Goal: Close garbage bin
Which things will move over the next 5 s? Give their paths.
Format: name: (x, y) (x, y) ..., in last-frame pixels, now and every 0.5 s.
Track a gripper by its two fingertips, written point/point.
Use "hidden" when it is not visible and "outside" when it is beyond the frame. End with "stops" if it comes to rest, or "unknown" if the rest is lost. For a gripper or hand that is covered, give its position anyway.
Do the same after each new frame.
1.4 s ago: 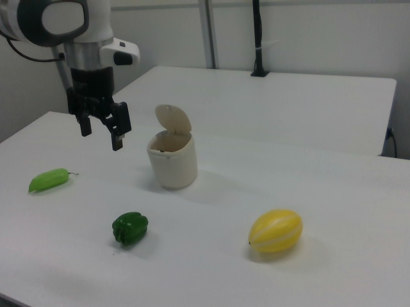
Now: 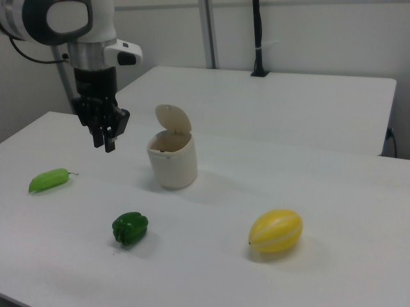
cream garbage bin lid: (173, 120) (173, 120) (173, 120) (173, 120) (173, 120) (173, 121) (171, 123) (171, 129) (171, 137) (170, 141) (170, 141)
gripper: (111, 150)/(101, 146) (118, 147)/(118, 147) (145, 121)/(145, 121) (156, 85)/(156, 85) (175, 86)/(174, 85) (172, 95)/(172, 94) (172, 107)/(171, 107) (165, 124)/(165, 124) (166, 144)/(165, 144) (167, 147)/(166, 147) (167, 144)/(167, 143)

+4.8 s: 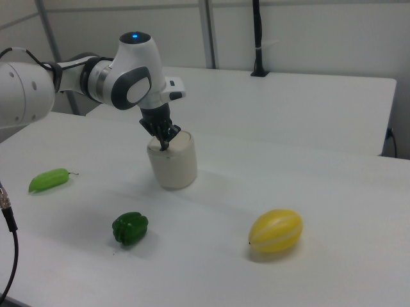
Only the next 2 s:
gripper: (167, 147)/(166, 147) (159, 137)/(159, 137) (133, 139)/(121, 133) (115, 145)/(87, 134) (108, 149)/(79, 137)

